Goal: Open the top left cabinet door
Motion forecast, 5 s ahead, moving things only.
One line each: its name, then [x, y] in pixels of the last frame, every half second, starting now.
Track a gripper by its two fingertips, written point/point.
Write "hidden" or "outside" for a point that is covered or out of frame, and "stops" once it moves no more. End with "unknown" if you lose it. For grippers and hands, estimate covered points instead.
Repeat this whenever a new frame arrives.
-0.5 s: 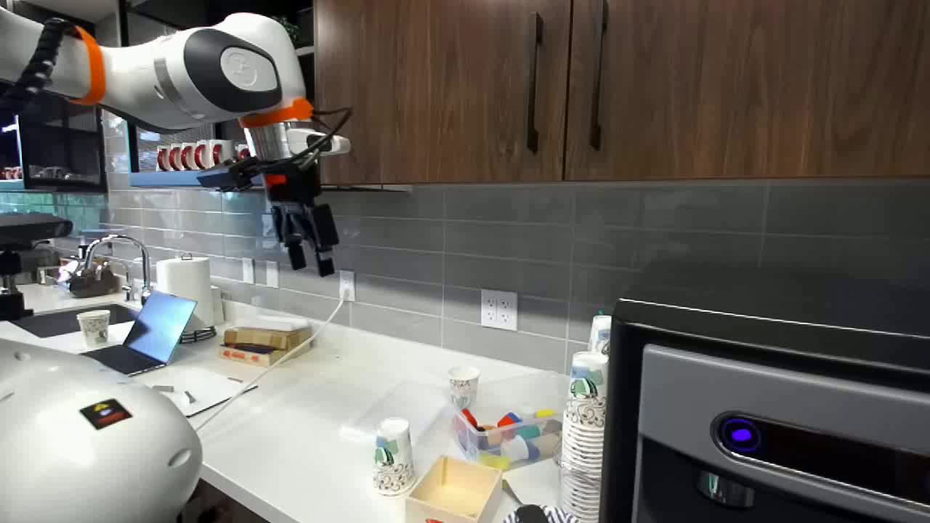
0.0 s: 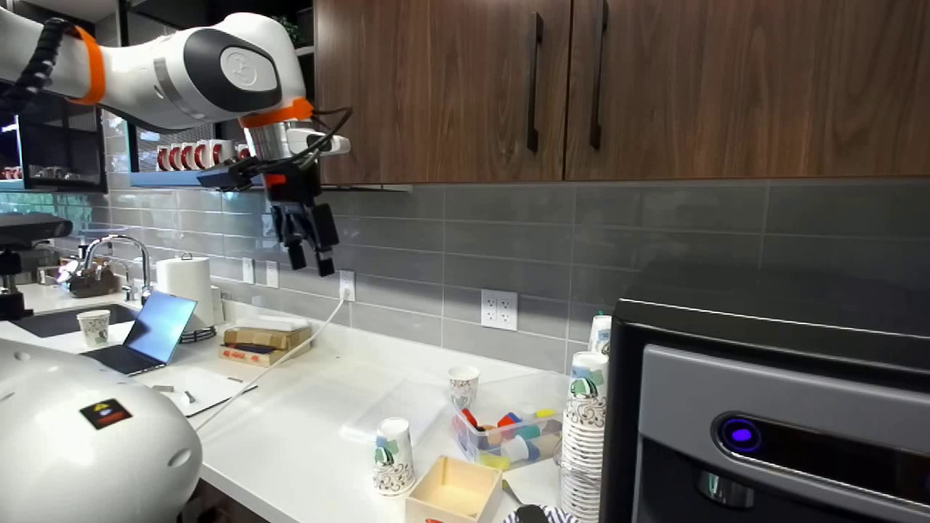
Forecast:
black robot gripper: [299, 267]/[327, 275] [326, 224]/[362, 224] [353, 180]/[397, 173] [404, 146]/[449, 132] [455, 111]/[501, 91] [491, 98]/[536, 73] [517, 99]/[559, 71] [534, 92]/[573, 64] [533, 86]/[571, 61] [513, 75]/[546, 44] [489, 62]/[517, 25]

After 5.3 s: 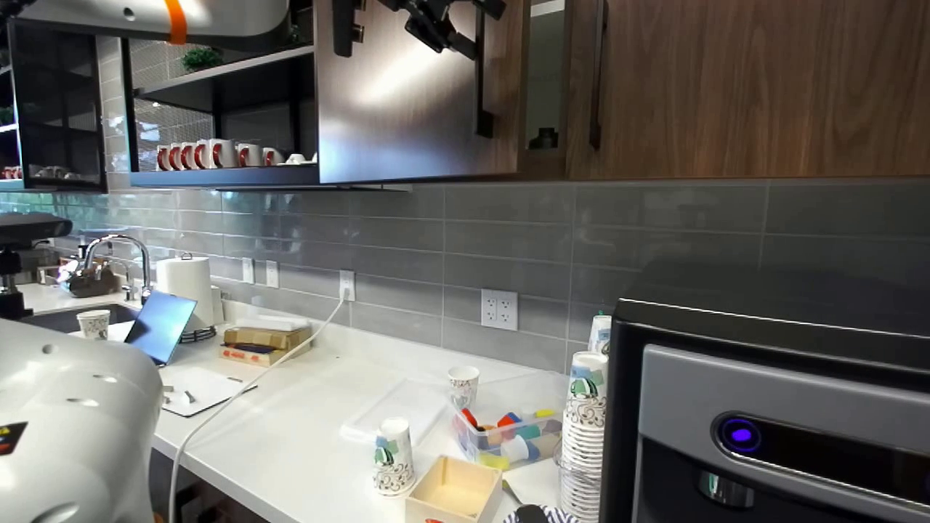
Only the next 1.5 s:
wooden cabinet door with black handle: [418, 89] [428, 89] [435, 89] [442, 90]
black robot gripper: [477, 55]/[501, 15] [444, 42]/[470, 1] [436, 48]/[461, 4] [430, 55]/[455, 7]

